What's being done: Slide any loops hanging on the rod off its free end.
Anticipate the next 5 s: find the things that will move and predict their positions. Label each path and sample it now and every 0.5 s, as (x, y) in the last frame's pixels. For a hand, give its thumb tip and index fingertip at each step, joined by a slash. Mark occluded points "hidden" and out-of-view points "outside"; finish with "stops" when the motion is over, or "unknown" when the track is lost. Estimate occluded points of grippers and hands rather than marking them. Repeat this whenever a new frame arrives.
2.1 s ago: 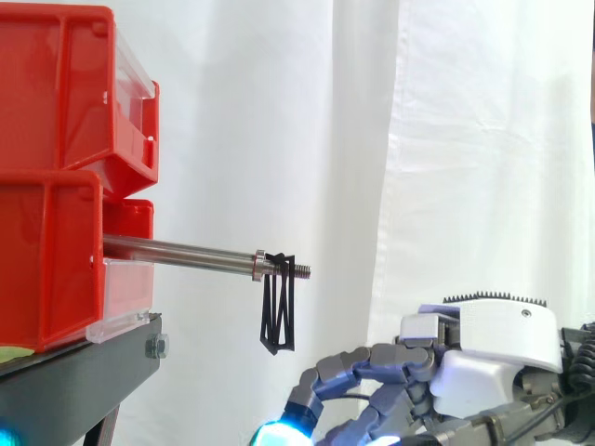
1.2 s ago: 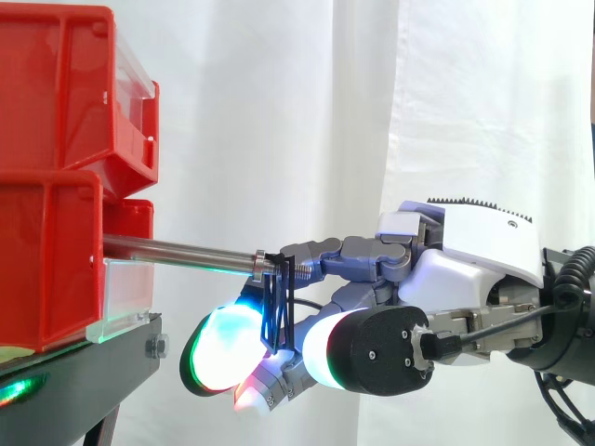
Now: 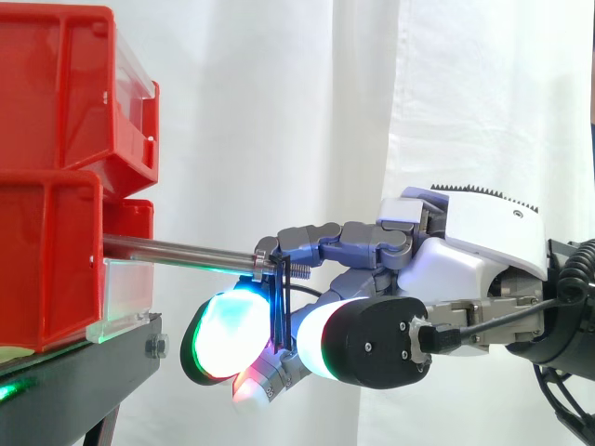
black rubber band loops: (280, 303) (284, 302) (290, 301) (301, 309) (312, 318) (333, 332) (393, 362) (458, 358) (536, 381) (544, 350) (549, 311)
threaded steel rod: (206, 258) (206, 258) (206, 258) (208, 264) (210, 270) stops
robot hand with glowing fingertips: (306, 340)/(224, 347) (303, 337)/(244, 342) (292, 341)/(260, 353) (306, 348)/(277, 368) (320, 354)/(294, 383) (345, 365)/(323, 400) (415, 384)/(399, 419) (486, 371)/(477, 417) (562, 388)/(554, 433) (578, 363)/(566, 409) (582, 328)/(565, 364)

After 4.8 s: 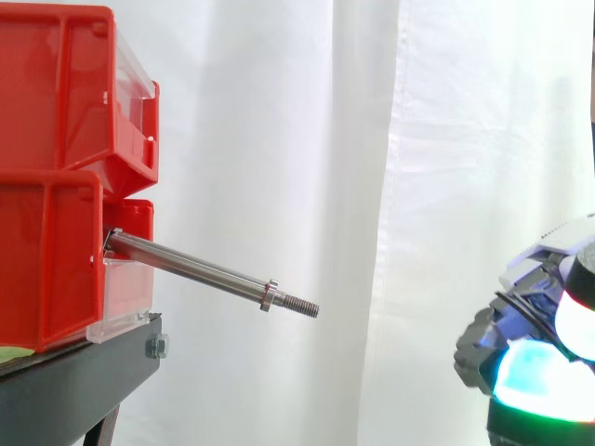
black rubber band loops: (539, 328) (563, 285) (545, 268) (551, 241) (550, 236) (540, 243) (543, 233) (566, 234) (578, 226) (568, 214) (567, 228)
robot hand with glowing fingertips: (576, 344)/(565, 383) (589, 305)/(563, 336) (576, 282)/(563, 317) (579, 257)/(566, 291) (578, 243)/(567, 278) (571, 237)/(563, 273) (573, 232)/(562, 265) (589, 244)/(572, 273) (593, 242)/(579, 269) (593, 215)/(584, 246) (584, 216)/(582, 252)

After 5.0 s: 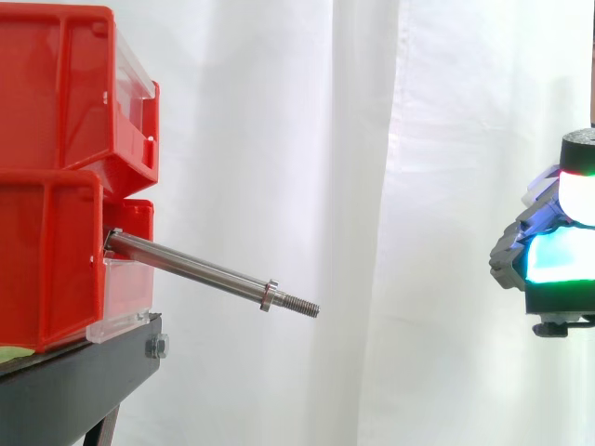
black rubber band loops: (567, 228) hidden hidden hidden hidden hidden hidden (537, 186) (535, 189) (543, 191) (556, 186)
robot hand with glowing fingertips: (584, 216)/(582, 252) (590, 229)/(589, 263) (593, 246)/(593, 279) (593, 260)/(593, 297) (593, 210)/(593, 251) (593, 151)/(593, 193) (593, 223)/(593, 261) (575, 233)/(550, 253) (548, 198)/(531, 234) (545, 185)/(542, 231) (568, 175)/(557, 216)

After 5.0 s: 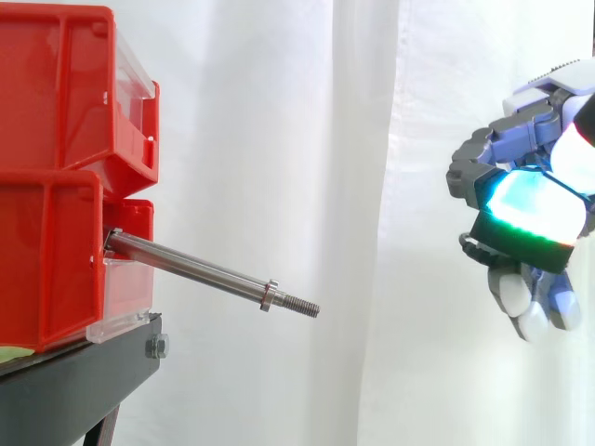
black rubber band loops: (556, 186) (582, 186) (592, 192) (592, 193) (591, 192) (590, 190) (590, 190) (586, 192) (587, 279) (569, 259) (564, 242)
robot hand with glowing fingertips: (568, 175)/(557, 216) (591, 173)/(572, 203) (593, 178)/(581, 206) (593, 176)/(584, 206) (588, 167)/(584, 206) (583, 168)/(584, 205) (583, 169)/(584, 205) (575, 167)/(571, 204) (578, 248)/(569, 285) (565, 226)/(552, 264) (561, 208)/(546, 248)

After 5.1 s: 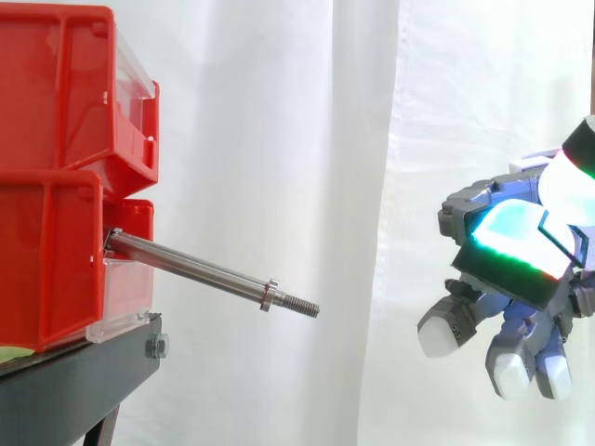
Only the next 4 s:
robot's hand: (529, 287) (533, 285) (538, 286) (560, 286) (548, 286) stops

